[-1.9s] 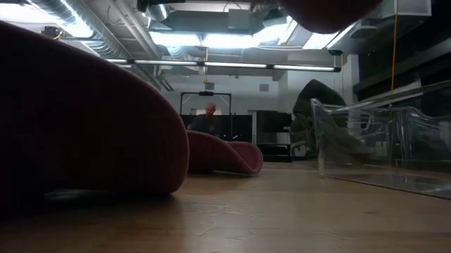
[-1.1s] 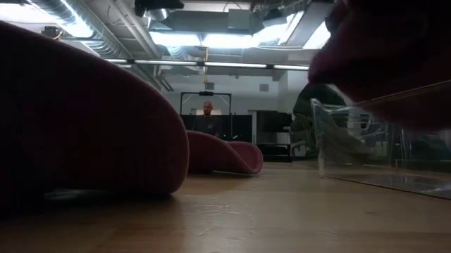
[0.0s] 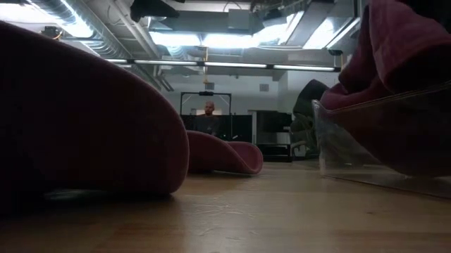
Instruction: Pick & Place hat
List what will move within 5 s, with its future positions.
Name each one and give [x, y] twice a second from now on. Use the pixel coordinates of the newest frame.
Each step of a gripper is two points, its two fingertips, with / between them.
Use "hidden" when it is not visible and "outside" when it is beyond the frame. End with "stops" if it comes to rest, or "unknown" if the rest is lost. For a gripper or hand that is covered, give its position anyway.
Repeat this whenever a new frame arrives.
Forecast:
maroon baseball cap: [208, 151] [208, 151] [208, 151] [208, 151] [208, 151] [208, 151] [209, 153] [215, 146] [224, 100] [233, 31] [227, 5]
left gripper: [180, 15]/[185, 1] [178, 18]/[185, 4] [178, 20]/[182, 5] [175, 31]/[178, 14] [176, 32]/[179, 15] [176, 32]/[179, 15] [174, 34]/[177, 18] [173, 34]/[176, 19] outside outside outside
right gripper: [409, 39]/[433, 46] [402, 18]/[430, 25] [352, 1]/[359, 13] [274, 35]/[277, 52] [247, 91]/[253, 108] [234, 127]/[245, 136] [231, 146]/[240, 148] [241, 139]/[249, 139] outside outside outside

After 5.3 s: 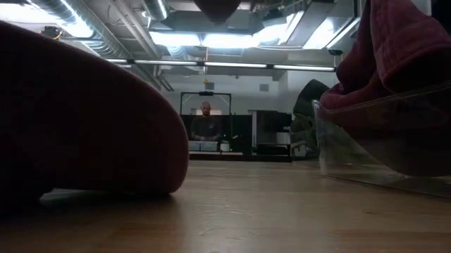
maroon baseball cap: [218, 6] [216, 7] [220, 7] [224, 6] [223, 5] [223, 5] [223, 4] [223, 4] [218, 2] [187, 6] [182, 12]

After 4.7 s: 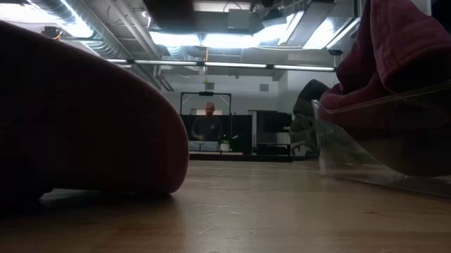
maroon baseball cap: [173, 8] [188, 14] [203, 20] [204, 19] [206, 19] [209, 22] [216, 34] [220, 39] [219, 39] [217, 40] [194, 31]
right gripper: outside outside [227, 7]/[238, 20] [226, 7]/[235, 18] [226, 7]/[233, 15] [227, 13]/[233, 20] [223, 25]/[228, 31] [221, 31]/[224, 37] [220, 30]/[223, 36] [220, 25]/[223, 32] [219, 17]/[219, 32]

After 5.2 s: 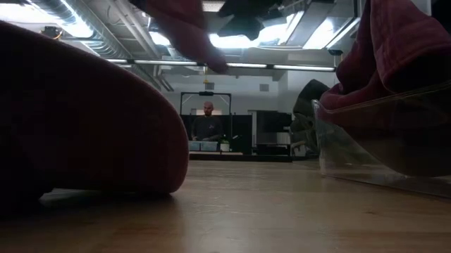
maroon baseball cap: [180, 25] [183, 25] [178, 34] [182, 36] [187, 34] [194, 37] [225, 40] [245, 42] stops
left gripper: outside outside outside outside [173, 20]/[180, 11] [180, 23]/[187, 13] [210, 22]/[217, 15] [229, 23]/[236, 17] [234, 25]/[241, 20] [235, 28]/[242, 22] [240, 30]/[247, 24]
right gripper: [218, 15]/[217, 34] [211, 1]/[208, 20] [213, 1]/[208, 22] [223, 5]/[222, 33] [245, 10]/[248, 42] [269, 15]/[277, 41] [301, 20]/[307, 37] [300, 21]/[309, 39] [278, 21]/[293, 43] [260, 22]/[279, 47] [260, 27]/[278, 48]

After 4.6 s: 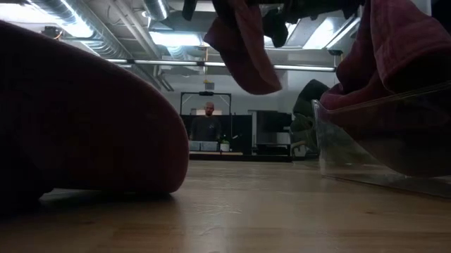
maroon baseball cap: [397, 88] [397, 88] [397, 88] [397, 88] [397, 88] [397, 88] [393, 90] [388, 92] [383, 95] stops
maroon baseball cap: [243, 44] [244, 44] [255, 39] [310, 15] [362, 8] [371, 20] [372, 33] [374, 43] [377, 53] stops
clear plastic bin: [385, 142] [385, 142] [385, 142] [385, 142] [385, 142] [385, 142] [380, 142] [374, 141] [368, 141] stops
left gripper: [234, 28]/[241, 22] [242, 30]/[248, 25] [248, 32]/[254, 27] outside outside outside outside outside outside outside outside
right gripper: [257, 22]/[277, 47] [261, 28]/[278, 48] [264, 32]/[278, 49] outside outside outside outside outside outside outside outside

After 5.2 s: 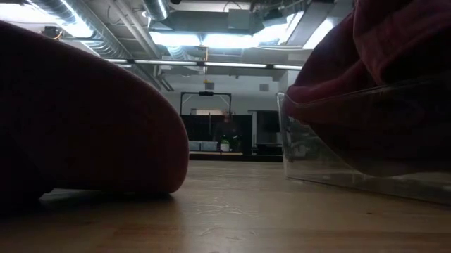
left gripper: outside outside outside outside outside outside [126, 29]/[149, 18] [121, 44]/[140, 30] [109, 80]/[138, 75] [100, 111]/[136, 111] [102, 126]/[127, 126]
right gripper: outside outside outside outside outside outside outside [320, 30]/[335, 28] [315, 29]/[333, 29] [311, 29]/[330, 30] [308, 30]/[326, 34]

